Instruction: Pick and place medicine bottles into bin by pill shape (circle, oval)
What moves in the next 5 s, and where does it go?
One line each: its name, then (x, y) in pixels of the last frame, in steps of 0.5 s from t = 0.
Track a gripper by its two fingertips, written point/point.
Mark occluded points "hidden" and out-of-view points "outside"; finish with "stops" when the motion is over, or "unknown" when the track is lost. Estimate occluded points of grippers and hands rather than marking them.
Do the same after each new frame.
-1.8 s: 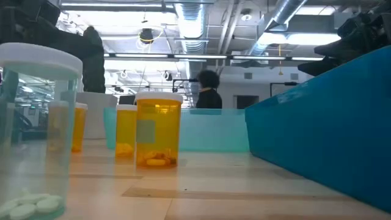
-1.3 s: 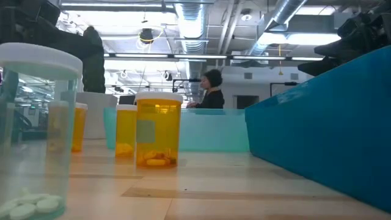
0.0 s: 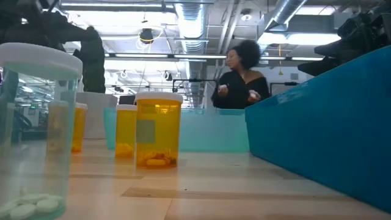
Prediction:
robot's left gripper: (105, 57)/(99, 40) (107, 62)/(107, 45) (106, 65)/(108, 48) (101, 9)/outside outside (57, 39)/(45, 14) (10, 67)/outside (7, 107)/outside outside outside outside
robot's right gripper: (318, 58)/(302, 74) (317, 52)/(303, 75) (313, 45)/(306, 78) outside/(307, 26) outside/(294, 21) outside/(283, 28) stops

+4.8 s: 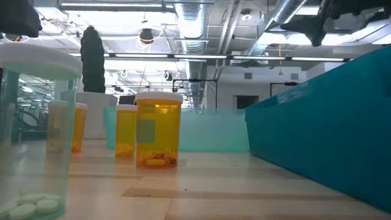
clear pill bottle: (5, 128) (5, 128) (5, 128) (11, 114) (85, 106) (159, 98) hidden hidden hidden hidden hidden
robot's left gripper: outside outside outside (9, 97)/outside (117, 46)/(121, 40) (160, 88)/(163, 87) (206, 95)/(210, 95) (219, 106)/(222, 106) (218, 123)/(220, 124) (216, 123)/(219, 125) (220, 117)/(225, 119)

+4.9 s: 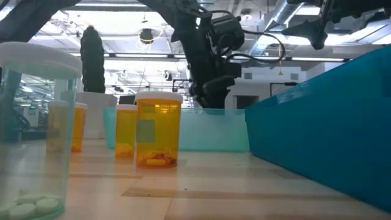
slim amber pill bottle: (126, 131) (126, 131) (126, 131) (126, 131) (126, 131) (126, 131) (126, 131) (127, 131) (127, 131) (149, 94) (172, 57)
robot's left gripper: (218, 120)/(223, 123) (211, 98)/(216, 98) (164, 35)/(163, 24) (148, 47)/(138, 28) (145, 100)/(130, 92) (141, 110)/(123, 103) (137, 122)/(122, 119) (141, 117)/(130, 114) (139, 117)/(131, 115) (138, 87)/(133, 82) (178, 49)/(180, 44)

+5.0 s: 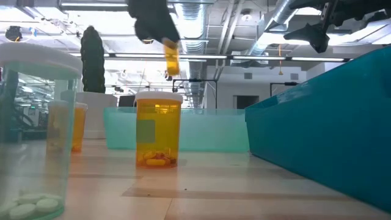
slim amber pill bottle: (172, 57) (189, 90) (197, 111) hidden hidden hidden hidden hidden hidden hidden hidden
robot's left gripper: (178, 49)/(180, 44) (193, 84)/(196, 82) (201, 104)/(204, 105) (200, 121)/(202, 121) (199, 120)/(200, 121) (199, 120)/(201, 121) (200, 119)/(202, 121) (199, 117)/(203, 119) (196, 81)/(196, 77) (162, 1)/outside outside

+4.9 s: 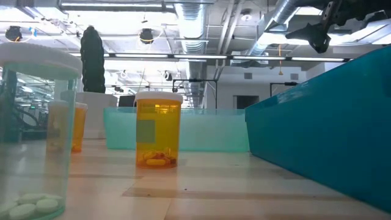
green pill bottle: (34, 133) (34, 133) (34, 133) (34, 133) (34, 133) (34, 133) (33, 131) (87, 33) (153, 28) (173, 91) hidden
robot's left gripper: outside (137, 72)/(80, 6) (103, 88)/(19, 45) (94, 92)/(11, 60) (89, 91)/(19, 64) (73, 90)/(9, 67) (73, 88)/(31, 72) outside (170, 6)/(171, 1) (178, 86)/(179, 86) (174, 111)/(174, 112)
robot's right gripper: (297, 7)/(289, 39) (302, 2)/(292, 35) (303, 2)/(292, 35) (303, 2)/(292, 36) (303, 3)/(293, 36) (303, 3)/(293, 37) (303, 3)/(293, 37) (303, 3)/(293, 37) (303, 3)/(292, 37) (303, 5)/(292, 37) (300, 7)/(291, 39)

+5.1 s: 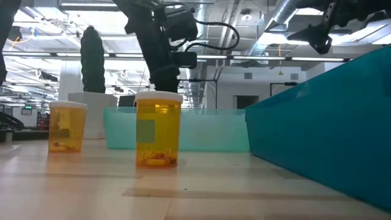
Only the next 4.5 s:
robot's left gripper: (179, 112)/(179, 113) (176, 118)/(176, 119) (176, 118)/(176, 120) (176, 110)/(176, 112) (143, 46)/(140, 32) outside outside outside outside outside
robot's right gripper: (298, 9)/(290, 40) (294, 14)/(289, 44) (294, 14)/(289, 44) (294, 14)/(289, 44) (294, 14)/(289, 44) (294, 15)/(289, 44) stops

